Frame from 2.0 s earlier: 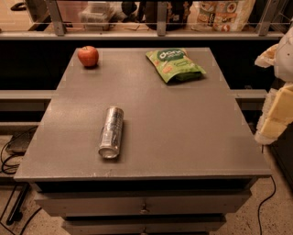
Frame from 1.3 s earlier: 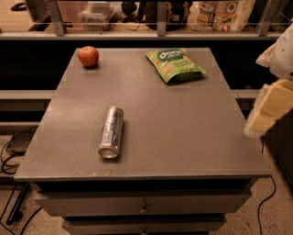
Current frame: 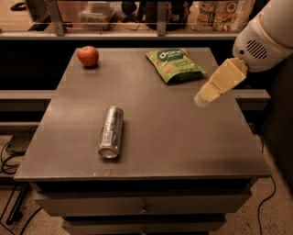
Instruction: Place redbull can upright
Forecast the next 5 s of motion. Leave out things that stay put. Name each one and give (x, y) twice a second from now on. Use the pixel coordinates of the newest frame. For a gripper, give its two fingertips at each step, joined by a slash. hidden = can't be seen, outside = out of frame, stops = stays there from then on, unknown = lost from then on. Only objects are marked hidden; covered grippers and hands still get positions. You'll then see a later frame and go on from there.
silver and blue Red Bull can: (111, 133) (111, 133) (111, 133) (111, 133) (111, 133) (111, 133) (111, 133) (111, 133) (111, 133) (117, 132) (118, 132)
robot gripper with yellow fingers: (199, 102)/(239, 60) (175, 103)/(216, 61) (146, 106)/(189, 64) (104, 102)/(150, 64) (101, 104)/(152, 74) (96, 110)/(152, 88) (91, 118)/(148, 100) (88, 124)/(145, 105) (88, 128)/(142, 110) (104, 128)/(135, 114) (106, 124)/(128, 113)

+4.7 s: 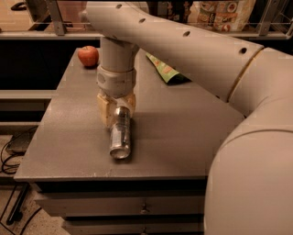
silver and blue Red Bull can: (120, 133) (117, 131) (118, 122) (120, 110) (124, 100) (128, 91) (132, 82) (130, 90) (131, 95) (130, 91) (128, 86)
robot gripper with yellow fingers: (109, 127)/(131, 116) (105, 122)/(126, 112) (104, 111)/(126, 99) (105, 96)/(127, 83) (108, 84)/(127, 70) (112, 74)/(128, 58) (116, 64)/(129, 47) (111, 77)/(123, 55) (110, 84)/(120, 61) (110, 82)/(118, 59) (108, 76)/(116, 54)

